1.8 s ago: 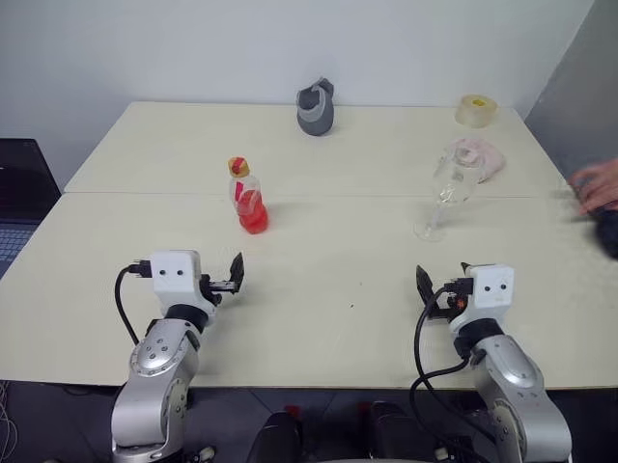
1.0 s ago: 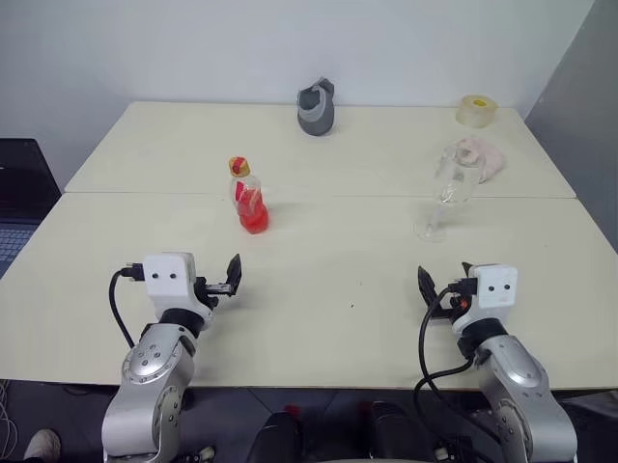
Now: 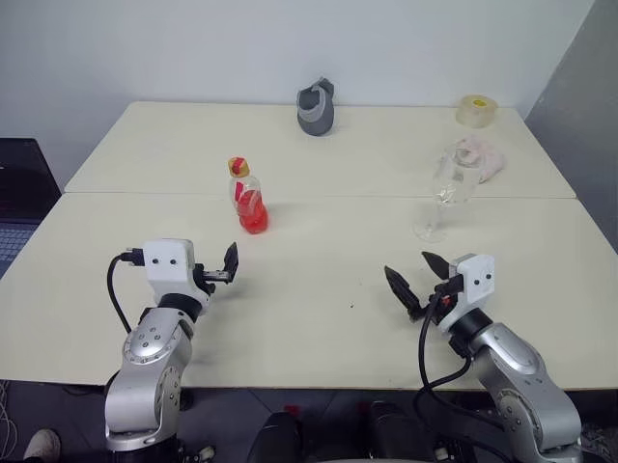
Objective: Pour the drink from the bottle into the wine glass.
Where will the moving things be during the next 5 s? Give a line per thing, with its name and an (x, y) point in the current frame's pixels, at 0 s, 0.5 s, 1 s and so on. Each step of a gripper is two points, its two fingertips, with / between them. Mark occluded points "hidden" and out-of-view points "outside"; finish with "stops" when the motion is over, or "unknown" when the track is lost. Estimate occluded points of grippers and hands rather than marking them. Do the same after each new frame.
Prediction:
plastic bottle of red drink: (248, 200) (248, 200) (248, 200) (248, 200) (248, 199) (257, 198) (302, 212) (339, 223) (339, 228) stops
yellow bottle cap with red tape: (238, 166) (238, 166) (238, 166) (238, 166) (238, 165) (248, 164) (301, 175) (343, 186) (341, 193) stops
left gripper: (235, 242)/(184, 241) (250, 227)/(202, 223) (259, 214)/(214, 208) (265, 202)/(222, 195) (265, 193)/(230, 188) (270, 190)/(244, 184) (319, 207)/(293, 195) (357, 220)/(332, 205) (357, 226)/(332, 210) stops
right gripper: (384, 266)/(422, 252) (355, 278)/(383, 250) (345, 281)/(370, 249) (347, 280)/(373, 247) (348, 278)/(375, 245) (347, 261)/(374, 229) (321, 216)/(350, 186) (306, 176)/(331, 154) (318, 168)/(324, 162) (312, 177)/(329, 160) (307, 185)/(330, 162)

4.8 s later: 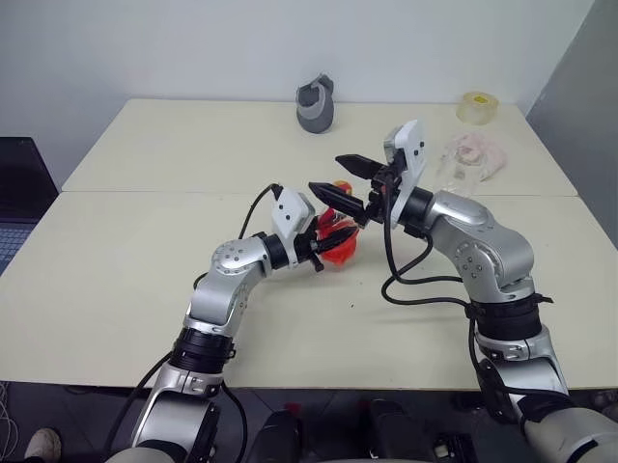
plastic bottle of red drink: (338, 230) (334, 233) (330, 236) (309, 259) (311, 237) (317, 224) (319, 223) (322, 222) (318, 242) (305, 261) (293, 226)
yellow bottle cap with red tape: (341, 192) (337, 194) (332, 196) (310, 219) (310, 198) (317, 184) (320, 182) (323, 180) (320, 201) (304, 222) (290, 187)
left gripper: (356, 227)/(331, 212) (352, 231)/(328, 216) (349, 234)/(325, 219) (329, 259)/(306, 241) (330, 235)/(304, 221) (336, 221)/(309, 208) (338, 219)/(312, 206) (340, 218)/(314, 205) (338, 241)/(313, 225) (324, 260)/(299, 243) (312, 223)/(285, 210)
right gripper: (308, 183)/(335, 158) (306, 188)/(323, 167) (303, 192)/(310, 176) (291, 220)/(290, 193) (306, 194)/(320, 155) (285, 178)/(311, 149) (288, 176)/(307, 154) (291, 174)/(302, 160) (288, 205)/(292, 188) (281, 233)/(270, 194) (291, 189)/(307, 153)

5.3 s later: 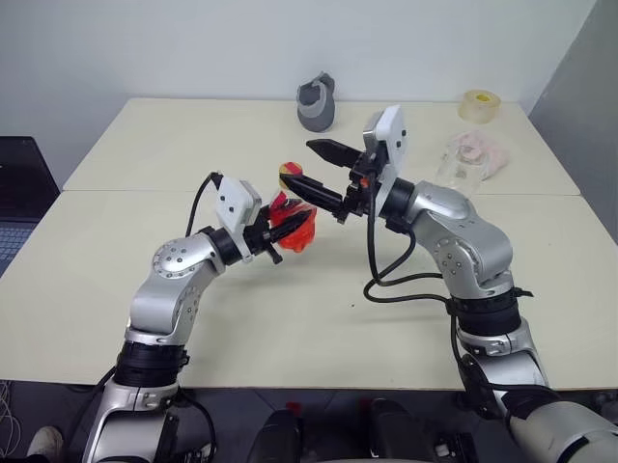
right gripper: (279, 175)/(306, 143) (269, 182)/(298, 148) (268, 166)/(299, 134) (325, 169)/(353, 138) (279, 164)/(305, 131) (320, 170)/(344, 137) (284, 181)/(307, 144) (266, 171)/(292, 136) (286, 176)/(311, 141) (334, 170)/(360, 142) (291, 179)/(316, 147)

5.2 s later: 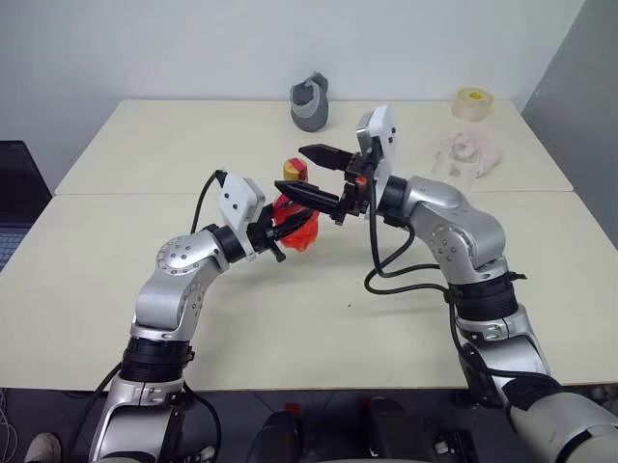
plastic bottle of red drink: (296, 212) (298, 214) (298, 213) (299, 212) (300, 211) (300, 213) (300, 219) (299, 224) (266, 216) (224, 206) (182, 196)
yellow bottle cap with red tape: (295, 171) (296, 172) (296, 172) (298, 169) (299, 167) (317, 179) (361, 210) (406, 240) hidden hidden hidden
left gripper: (315, 208)/(288, 196) (316, 210)/(289, 198) (317, 209)/(290, 197) (318, 209)/(290, 196) (319, 207)/(292, 195) (318, 210)/(291, 197) (318, 216)/(291, 204) (318, 223)/(290, 210) (282, 213)/(254, 204) (237, 200)/(208, 195) (192, 187)/(162, 186)
right gripper: (274, 182)/(298, 150) (278, 176)/(303, 144) (313, 181)/(337, 149) (299, 182)/(323, 150) (271, 170)/(295, 142) (288, 182)/(308, 160) (336, 210)/(352, 194) (384, 238)/(397, 229) (375, 243)/(391, 228) (348, 242)/(367, 217) (322, 241)/(343, 205)

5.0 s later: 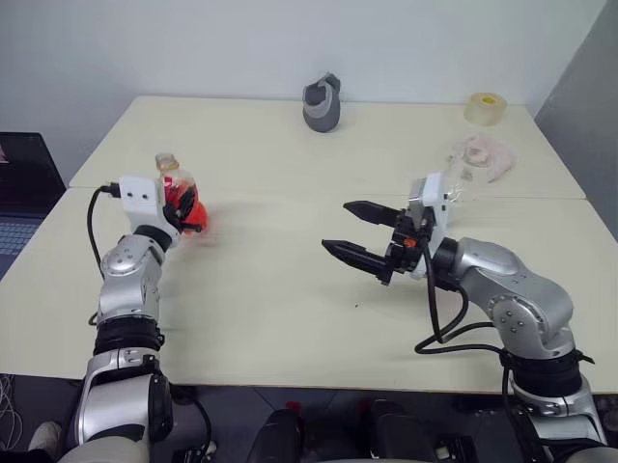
plastic bottle of red drink: (182, 196) (175, 204) (171, 205) (171, 205) (171, 205) (171, 205) (165, 208) (160, 210) (167, 207) stops
clear wine glass: (457, 190) (455, 190) (452, 191) (451, 191) (450, 191) (451, 190) (409, 175) (325, 175) (298, 204) stops
left gripper: (192, 187)/(162, 186) (193, 206)/(155, 204) (198, 221)/(151, 218) (244, 248)/(204, 233) (301, 273)/(273, 243) (324, 287)/(299, 251) (297, 300)/(267, 271) (252, 313)/(211, 295) (243, 303)/(198, 287) (231, 282)/(185, 271) (194, 256)/(145, 253)
right gripper: (322, 241)/(343, 205) (323, 251)/(345, 215) (330, 261)/(352, 228) (361, 246)/(392, 224) (398, 225)/(438, 216) (421, 211)/(449, 208) (388, 198)/(395, 196) (306, 201)/(312, 198) (288, 228)/(302, 217) (309, 248)/(332, 224) (336, 277)/(351, 243)

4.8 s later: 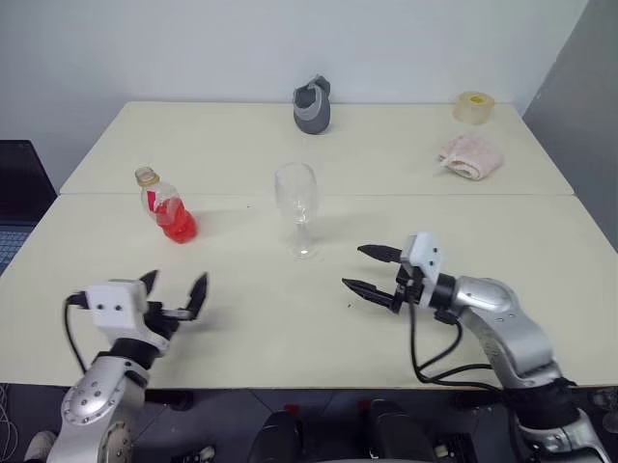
plastic bottle of red drink: (167, 207) (171, 205) (171, 205) (169, 205) (192, 191) (243, 146) (250, 139) (244, 139) (243, 141) (241, 139) (242, 136)
left gripper: (207, 272)/(157, 269) (176, 231)/(127, 230) (195, 207)/(150, 205) (184, 200)/(150, 198) (206, 184)/(179, 181) (256, 153)/(233, 133) (260, 152)/(242, 126) (256, 150)/(242, 123) (257, 150)/(248, 125) (253, 148)/(254, 124) (251, 145)/(259, 123)
right gripper: (342, 280)/(357, 248) (326, 274)/(341, 236) (324, 266)/(341, 231) (326, 263)/(343, 228) (328, 246)/(347, 213) (323, 216)/(345, 188) (312, 199)/(337, 173) (311, 182)/(338, 155) (309, 181)/(336, 153) (311, 185)/(337, 157) (311, 186)/(338, 159)

